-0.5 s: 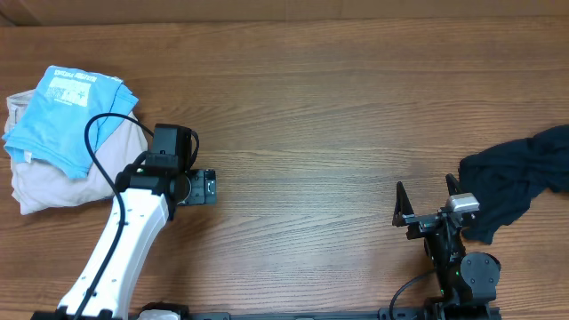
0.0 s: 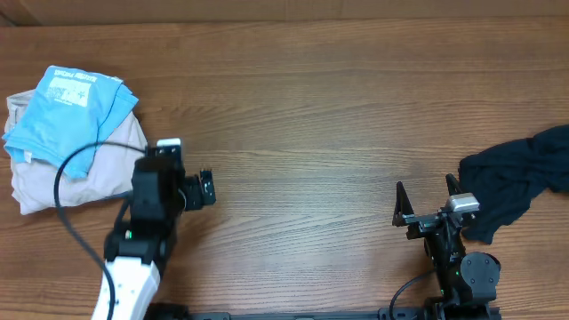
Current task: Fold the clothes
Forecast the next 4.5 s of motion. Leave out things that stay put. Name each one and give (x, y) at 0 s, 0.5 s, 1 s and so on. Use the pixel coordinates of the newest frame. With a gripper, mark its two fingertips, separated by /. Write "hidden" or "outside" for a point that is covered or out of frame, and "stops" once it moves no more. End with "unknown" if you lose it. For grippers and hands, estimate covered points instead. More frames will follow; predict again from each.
robot's left gripper: (160, 178)/(205, 173) (160, 177)/(205, 174) (153, 182)/(199, 179) (149, 189)/(196, 187) stops

